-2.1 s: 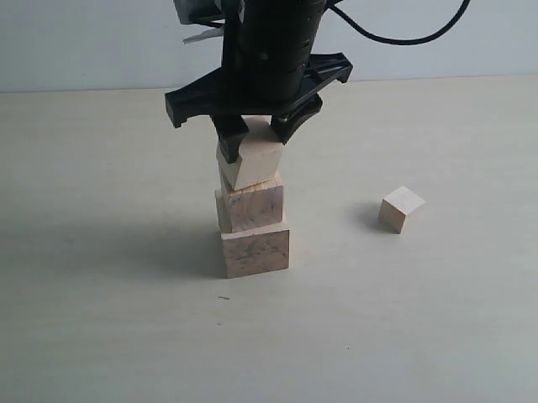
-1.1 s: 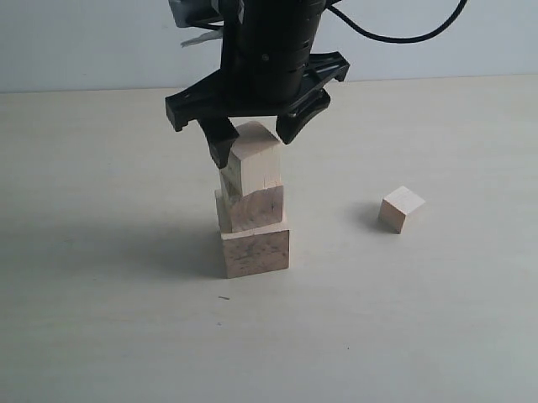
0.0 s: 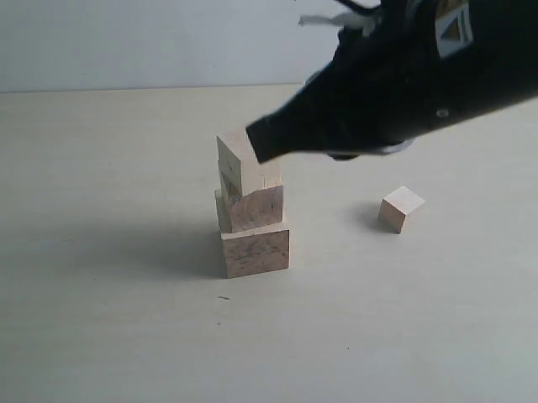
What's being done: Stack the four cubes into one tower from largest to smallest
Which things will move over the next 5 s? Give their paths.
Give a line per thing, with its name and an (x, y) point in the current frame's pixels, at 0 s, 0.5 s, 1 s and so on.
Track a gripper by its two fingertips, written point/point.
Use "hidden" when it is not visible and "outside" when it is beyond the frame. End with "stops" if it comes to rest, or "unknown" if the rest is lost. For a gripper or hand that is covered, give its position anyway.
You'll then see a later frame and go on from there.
right gripper: (282, 147)/(324, 118) (264, 166)/(302, 133) (247, 185)/(280, 148) (233, 201)/(263, 161) (237, 205)/(265, 166) (243, 201)/(266, 162) (239, 195)/(261, 157) (236, 190)/(258, 151) (235, 187)/(257, 148) (224, 190)/(243, 151) (308, 169)/(330, 141)

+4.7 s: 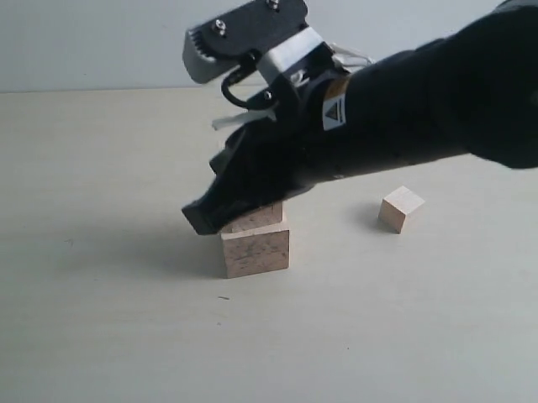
smallest pale wooden cube: (401, 209) (401, 209) (401, 209) (401, 209) (401, 209) (401, 209) (397, 211) (354, 147) (295, 69) (242, 87) (240, 102)
right gripper: (208, 198)/(223, 158) (375, 149)/(401, 130) (445, 153)/(477, 144) (394, 204)/(422, 190) (388, 218)/(415, 199) (389, 228)/(414, 209) (388, 229)/(412, 210) (348, 168)/(382, 146) (288, 93)/(333, 69) (233, 111)/(275, 86) (232, 125)/(272, 101)

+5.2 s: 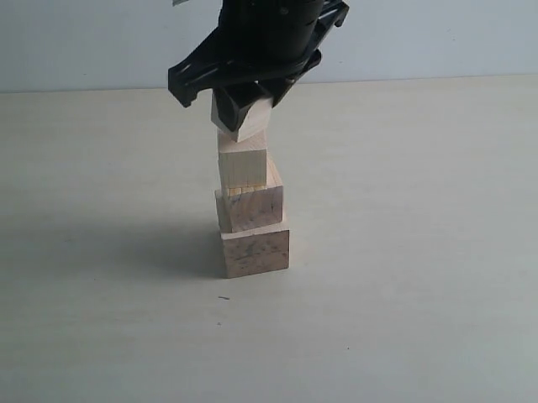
smallest pale wooden cube: (241, 108) (247, 95) (255, 99) (240, 108) (237, 106) (238, 108) (240, 117) stops
right gripper: (233, 131)/(272, 107) (239, 118)/(279, 92) (246, 122)/(287, 97) (231, 130)/(271, 106) (228, 129)/(268, 104) (228, 131)/(268, 106) (231, 139)/(270, 114) (230, 141)/(269, 116) (223, 132)/(275, 100) (243, 114)/(293, 76) (320, 162)/(330, 114)

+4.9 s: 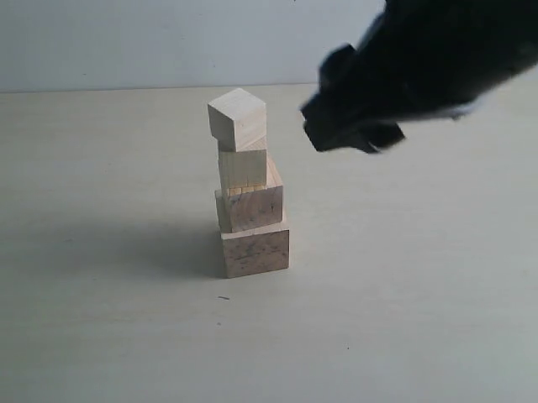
right gripper: (324, 144)/(336, 97) (304, 231)/(303, 185) (307, 249)/(297, 179) (430, 281)/(380, 149) outside outside outside outside outside outside outside

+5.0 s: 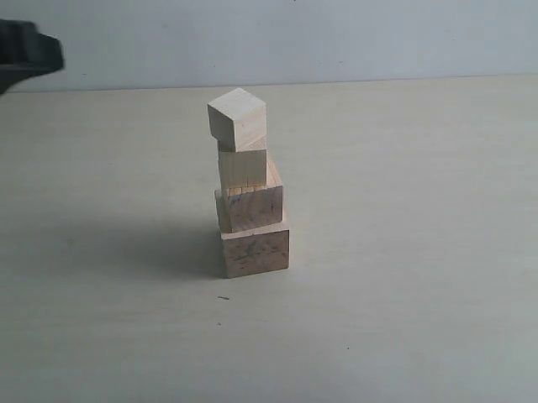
left gripper: (35, 32)/(61, 55) (151, 144)/(166, 164) (181, 163)/(192, 194) (203, 163)/(216, 193) (209, 164)/(222, 197) (204, 165)/(216, 204) (181, 115)/(180, 170) (196, 124)/(197, 178) (210, 125)/(214, 176) (212, 127)/(220, 178) (212, 126)/(223, 177)

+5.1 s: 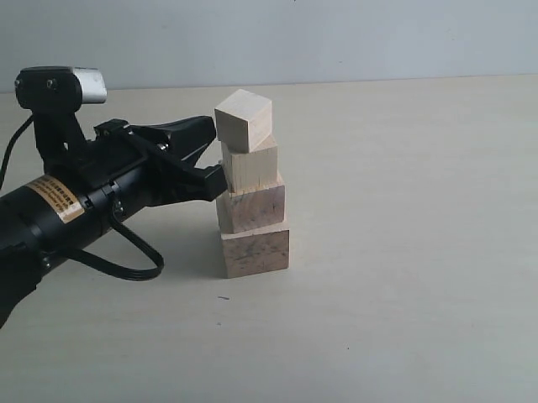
left gripper: (213, 126)/(224, 176) (217, 122)/(230, 173) (211, 113)/(226, 162) (193, 116)/(204, 176) (200, 118)/(213, 177) (207, 120)/(222, 177) (174, 122)/(180, 182) (114, 124)/(105, 190) (54, 125)/(30, 198) (5, 137)/(0, 218) outside

